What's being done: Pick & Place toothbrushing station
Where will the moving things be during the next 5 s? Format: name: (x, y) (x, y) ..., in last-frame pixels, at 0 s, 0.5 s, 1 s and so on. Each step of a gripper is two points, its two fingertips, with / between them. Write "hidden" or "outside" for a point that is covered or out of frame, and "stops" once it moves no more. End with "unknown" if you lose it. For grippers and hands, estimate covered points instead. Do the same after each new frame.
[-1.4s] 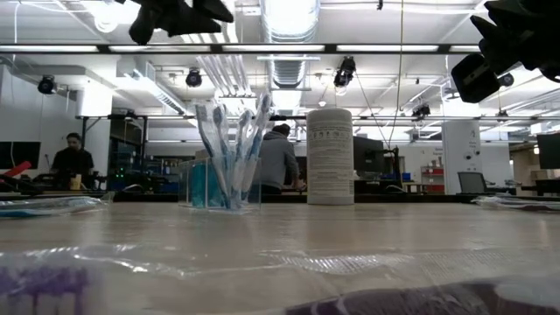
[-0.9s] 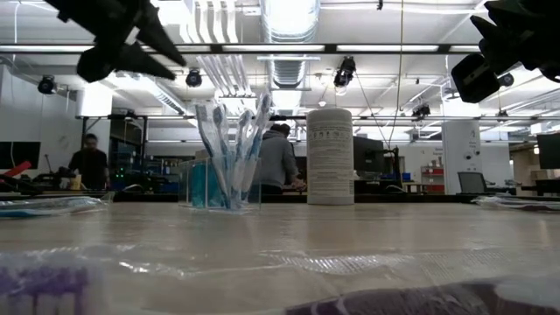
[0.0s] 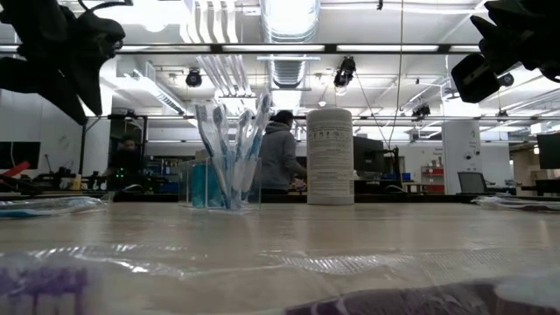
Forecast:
wrapped blue toothbrush: (42, 207) (42, 207) (42, 207) (41, 206) (39, 205) (37, 204) (49, 192) (97, 149) (147, 96) (167, 76) (199, 79)
robot's left gripper: (86, 117)/(101, 109) (85, 139)/(100, 135) (80, 172)/(96, 171) (70, 198)/(88, 197) (77, 207)/(92, 205) (84, 206)/(88, 206) (107, 191)/(111, 191) (164, 134)/(167, 133) (187, 68)/(190, 66) (187, 20)/(190, 19) (216, 28)/(219, 27)

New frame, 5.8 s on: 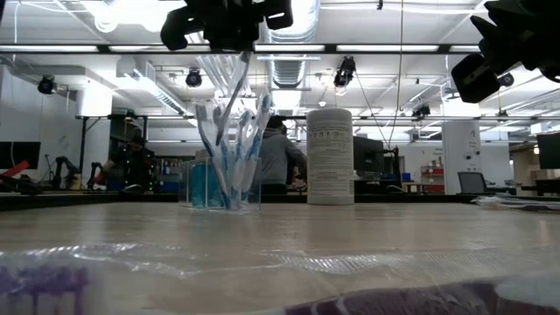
wrapped blue toothbrush: (233, 98) (239, 110) (244, 98) (249, 121) (250, 138) (235, 149) (229, 152) stops
clear plastic organizer with toiletries: (220, 185) (220, 185) (220, 185) (220, 185) (220, 185) (211, 185) (206, 185) stops
robot's left gripper: (246, 48)/(249, 47) (253, 62)/(256, 61) (258, 52)/(261, 51) (266, 75)/(269, 75) (269, 90)/(272, 90) (259, 98)/(263, 98) (257, 104)/(260, 103) (251, 90)/(262, 88) (246, 85)/(262, 81) (232, 62)/(249, 56) (218, 26)/(232, 16)

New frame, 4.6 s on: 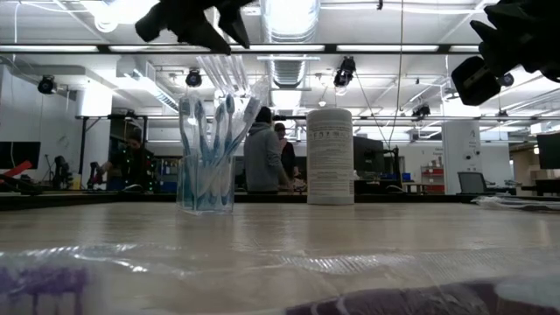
robot's left gripper: (230, 53)/(247, 47) (213, 20)/(226, 10) (173, 43)/(188, 32) (100, 66)/(121, 60) (29, 62)/(54, 61) outside outside outside outside outside outside

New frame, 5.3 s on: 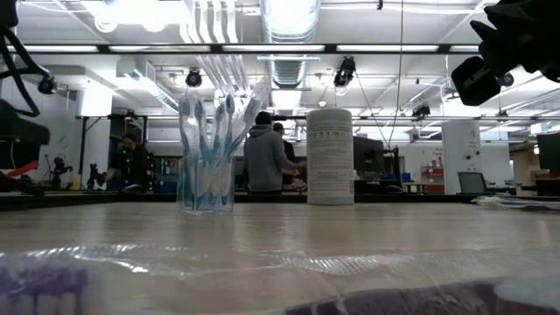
wrapped blue toothbrush: hidden hidden (16, 151) (97, 106) (168, 71) (192, 77) (207, 91) (209, 115) (208, 135) (207, 142) (205, 142)
robot's left gripper: outside outside (56, 126)/(58, 126) (136, 57)/(138, 56) (169, 6)/(170, 5) (193, 17)/(194, 16) (209, 27)/(210, 26) (218, 48)/(219, 48) (211, 86)/(212, 85) (208, 89)/(209, 89) (203, 93)/(217, 85)

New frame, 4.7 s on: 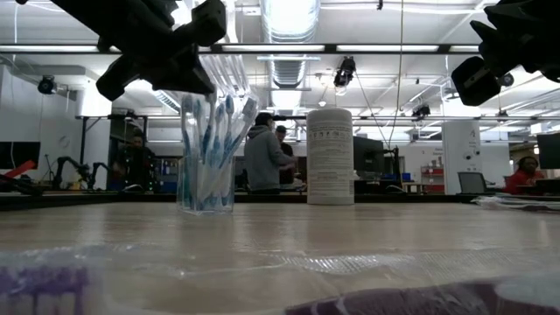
robot's left gripper: (208, 88)/(211, 87) (202, 93)/(219, 83) (202, 75)/(218, 64) (197, 59)/(213, 46) (211, 3)/outside outside outside outside (179, 27)/(192, 17) (173, 73)/(188, 65) (159, 122)/(176, 115)

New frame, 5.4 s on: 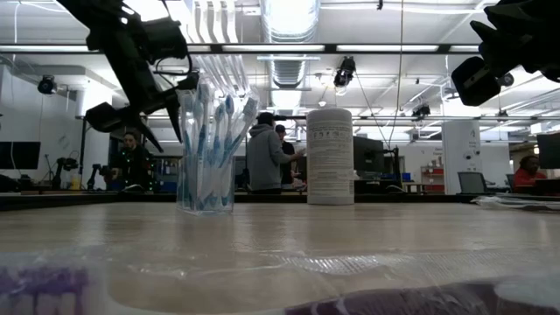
wrapped blue toothbrush: (227, 151) (228, 151) (229, 151) (229, 151) (231, 151) (236, 151) (247, 149) (257, 146) (262, 144) stops
wrapped blue toothbrush: (201, 144) (202, 144) (202, 144) (202, 144) (203, 144) (207, 144) (221, 144) (238, 143) (243, 142) stops
clear plastic organizer with toiletries: (206, 185) (207, 185) (207, 185) (208, 185) (210, 185) (217, 185) (239, 185) (263, 185) (273, 185) stops
robot's left gripper: (159, 148)/(177, 141) (156, 155)/(175, 148) (150, 176)/(167, 169) (158, 190)/(170, 184) (165, 190)/(174, 183) (185, 191)/(193, 183) (229, 189)/(237, 181) (264, 186)/(273, 178) (279, 178)/(289, 169) (239, 180)/(252, 174) (171, 155)/(191, 149)

